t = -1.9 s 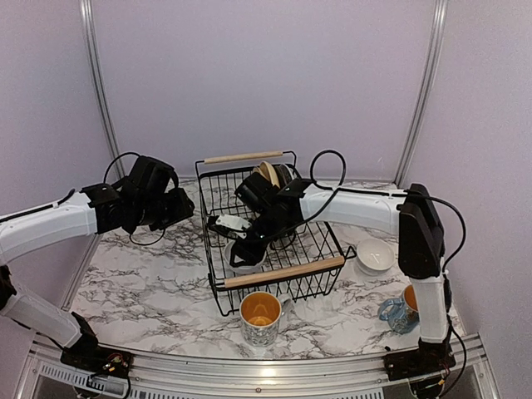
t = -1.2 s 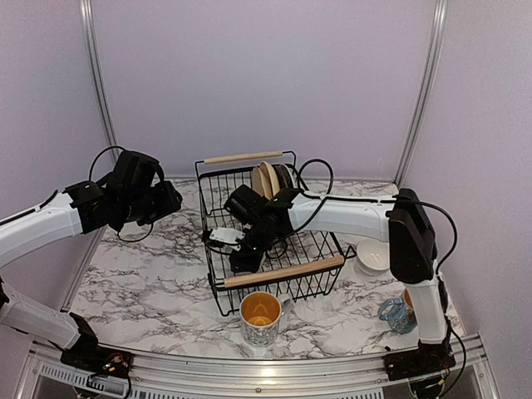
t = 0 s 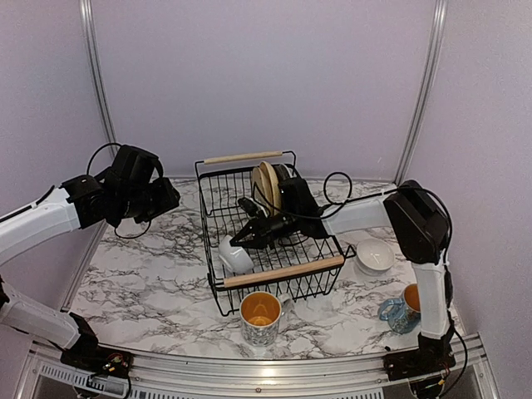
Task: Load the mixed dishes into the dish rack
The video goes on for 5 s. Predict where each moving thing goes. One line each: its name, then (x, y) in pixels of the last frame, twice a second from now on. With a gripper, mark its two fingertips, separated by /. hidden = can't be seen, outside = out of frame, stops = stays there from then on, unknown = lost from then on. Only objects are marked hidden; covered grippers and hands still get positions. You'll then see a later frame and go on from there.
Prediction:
robot's left gripper: (162, 203)/(178, 195) (162, 203)/(178, 195) (161, 203)/(177, 195) (160, 203)/(176, 195) (160, 203)/(176, 195) (162, 203)/(178, 196) (163, 203)/(180, 196) (166, 205)/(183, 198) (167, 205)/(184, 199) (169, 206)/(185, 199) (171, 207)/(188, 200)
robot's right gripper: (232, 243)/(232, 243) (231, 229)/(231, 229) (230, 238)/(230, 238) (231, 236)/(233, 239) (238, 234)/(238, 235) (240, 236)/(240, 237) (230, 236)/(230, 237) (234, 236)/(235, 239) (240, 237)/(244, 243) (248, 237)/(254, 243) (250, 239)/(258, 244)

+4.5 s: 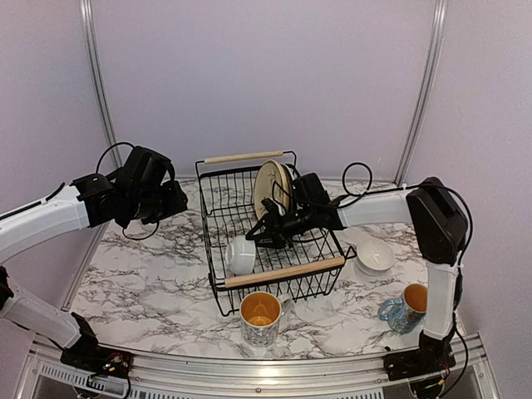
small white bowl: (241, 255) (243, 255) (245, 254) (247, 254) (256, 254) (262, 254) (262, 254) (262, 254) (266, 254) (296, 255) (297, 256)
robot's left gripper: (169, 206)/(186, 199) (172, 208)/(189, 201) (178, 207)/(195, 200) (179, 207)/(196, 200) (185, 207)/(202, 201) (186, 201)/(204, 195) (179, 194)/(197, 188) (175, 202)/(194, 197) (174, 204)/(193, 199) stops
robot's right gripper: (248, 238)/(253, 243) (250, 239)/(258, 244) (247, 242)/(257, 247) (253, 247)/(264, 249) (266, 243)/(278, 245) (254, 227)/(261, 225) (233, 231)/(238, 224) (234, 238)/(238, 229) (242, 258)/(244, 248) (260, 267)/(263, 257) (253, 252)/(256, 239)

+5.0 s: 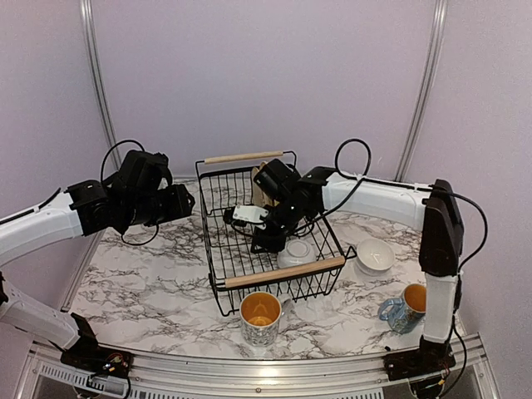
larger white textured bowl: (374, 257) (374, 257) (374, 257) (374, 257) (374, 250) (375, 212) (369, 176) (307, 185) (255, 218) (239, 233) (228, 240)
robot's left gripper: (175, 207)/(193, 201) (175, 190)/(194, 185) (177, 189)/(196, 185) (178, 190)/(198, 187) (178, 190)/(199, 187) (179, 193)/(199, 190) (179, 193)/(200, 190) (179, 192)/(199, 188) (176, 191)/(197, 187) (173, 190)/(194, 186) (171, 191)/(193, 187)
robot's right gripper: (253, 252)/(256, 239) (301, 166)/(315, 143) (375, 216)/(387, 197) (377, 265)/(382, 248) (372, 274)/(376, 262) (374, 266)/(374, 265) (364, 184)/(364, 184) (315, 175)/(315, 175) (264, 215)/(263, 215) (243, 222)/(243, 222) (229, 226)/(229, 227)

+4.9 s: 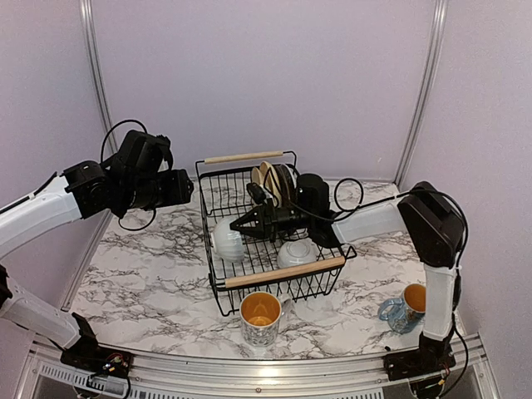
larger white textured bowl: (229, 239) (227, 245) (226, 251) (231, 250) (229, 251) (229, 252) (239, 250) (252, 248) (258, 246) (241, 242) (230, 241)
robot's right gripper: (231, 227)/(231, 227) (226, 233)/(227, 234) (224, 238)/(225, 238) (231, 238)/(232, 239) (232, 237)/(232, 237) (230, 237)/(230, 237) (234, 236)/(236, 240) (244, 240)/(248, 245) (254, 234)/(254, 235) (248, 231)/(248, 231) (233, 228)/(233, 228)

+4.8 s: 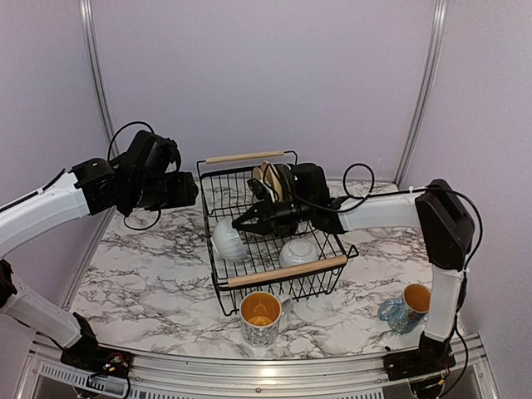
larger white textured bowl: (229, 239) (233, 246) (236, 252) (251, 248) (250, 245) (255, 244) (255, 244) (254, 244) (252, 243) stops
robot's right gripper: (234, 224)/(234, 224) (234, 237)/(235, 237) (242, 234)/(242, 234) (249, 238)/(250, 238) (248, 226)/(249, 226) (231, 237)/(235, 231) (243, 246)/(247, 233) (247, 259)/(249, 248) (248, 256)/(248, 255) (236, 249)/(236, 249) (252, 229)/(252, 229)

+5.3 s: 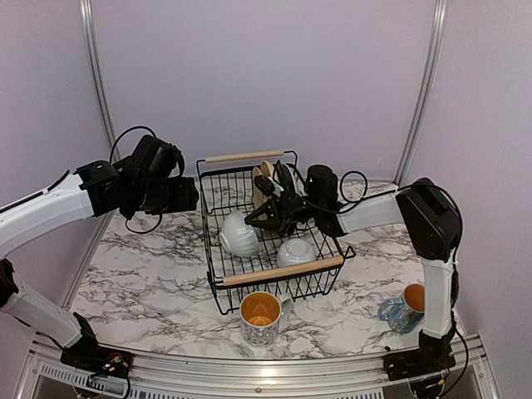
larger white textured bowl: (239, 234) (233, 242) (227, 251) (233, 249) (240, 243) stops
robot's left gripper: (174, 199)/(198, 196) (173, 199)/(197, 196) (169, 199)/(193, 197) (168, 199)/(192, 197) (168, 197)/(192, 195) (167, 194)/(191, 192) (163, 190)/(187, 188) stops
robot's right gripper: (246, 221)/(246, 221) (233, 232)/(233, 232) (230, 236)/(230, 236) (242, 236)/(243, 239) (246, 240)/(246, 240) (233, 203)/(238, 202) (232, 236)/(237, 223) (235, 255)/(239, 243) (234, 254)/(238, 247) (237, 252)/(237, 252) (234, 234)/(234, 234)

